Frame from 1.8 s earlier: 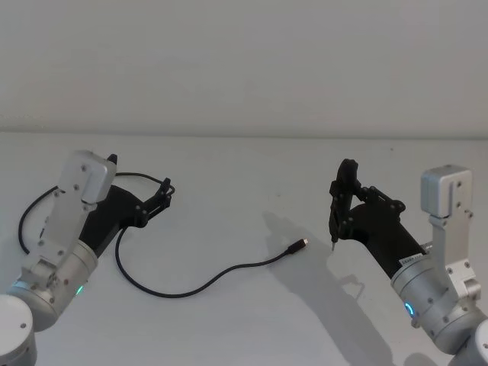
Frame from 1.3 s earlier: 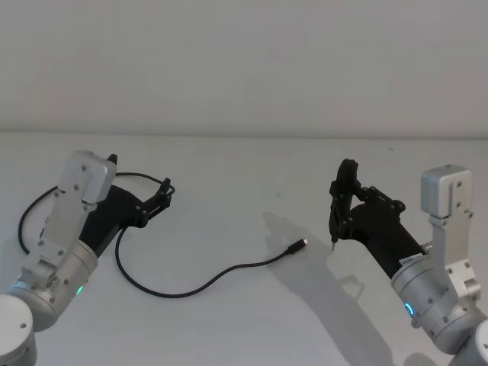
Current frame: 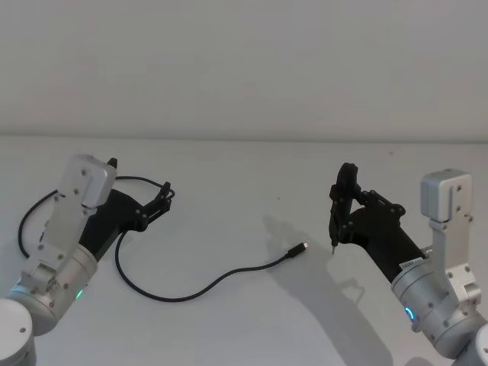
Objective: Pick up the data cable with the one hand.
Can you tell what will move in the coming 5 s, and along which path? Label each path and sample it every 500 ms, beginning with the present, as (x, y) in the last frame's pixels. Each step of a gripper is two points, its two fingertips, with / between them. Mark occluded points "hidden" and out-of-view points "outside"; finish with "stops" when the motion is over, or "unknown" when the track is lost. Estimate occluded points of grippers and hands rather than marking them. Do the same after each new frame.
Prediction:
robot's left gripper: (115, 157)/(165, 182) (115, 157)/(165, 182) (115, 157)/(165, 182) (136, 160)/(183, 188) (175, 176)/(215, 209) (210, 208)/(240, 246) (221, 232)/(245, 271) (224, 235)/(246, 274) (225, 238)/(246, 277) (224, 240)/(245, 278) (227, 245)/(245, 278)

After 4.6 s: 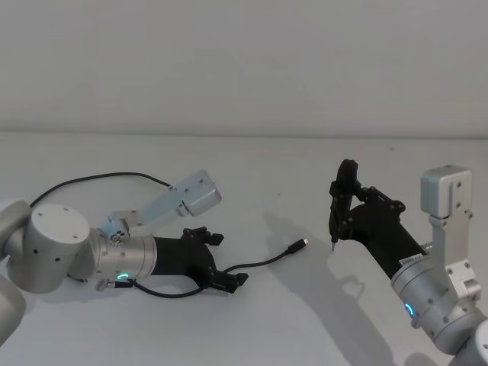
black data cable: (140, 239) (140, 239) (139, 238) (138, 238) (139, 235) (142, 226) (143, 225) stops
black test pen: (341, 201) (341, 202) (341, 203) (341, 204) (342, 187) (345, 162) (343, 157) stops
robot's left gripper: (224, 240)/(246, 279) (228, 247)/(244, 277) (232, 256)/(238, 268) (233, 261)/(234, 264) (238, 255)/(239, 258) (247, 237)/(249, 240) (252, 230)/(253, 233) stops
robot's right gripper: (334, 185)/(348, 181) (334, 185)/(348, 181) (334, 185)/(348, 181) (334, 185)/(348, 181) (337, 168)/(351, 164) (341, 141)/(355, 137) (341, 131)/(355, 128) (338, 129)/(352, 125) (337, 131)/(350, 128) stops

